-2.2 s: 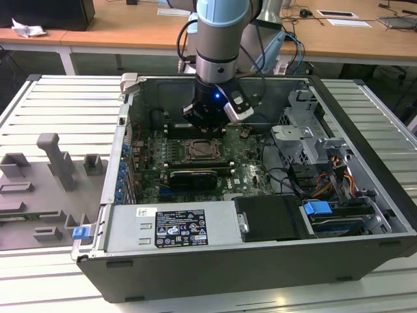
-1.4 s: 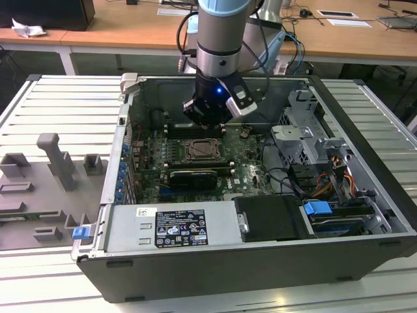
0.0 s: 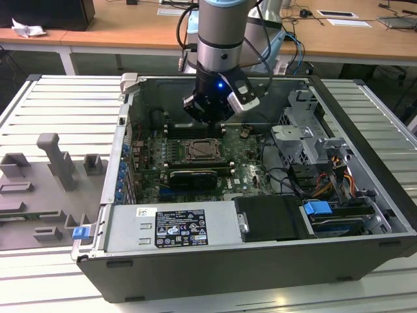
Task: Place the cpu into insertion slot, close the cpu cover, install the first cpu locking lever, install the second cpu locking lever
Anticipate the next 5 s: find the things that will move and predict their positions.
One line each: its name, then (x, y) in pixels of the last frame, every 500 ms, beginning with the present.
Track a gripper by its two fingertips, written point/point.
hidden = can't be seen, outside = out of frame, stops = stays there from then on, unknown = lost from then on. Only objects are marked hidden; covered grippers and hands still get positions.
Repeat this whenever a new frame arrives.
gripper: (210, 135)/(210, 135) (211, 138)/(210, 138) (211, 143)/(211, 143) (211, 149)/(211, 149) (212, 153)/(211, 153) (202, 155)/(202, 155) (195, 157)/(195, 157) (192, 158)/(192, 158) (190, 160)/(190, 160) stops

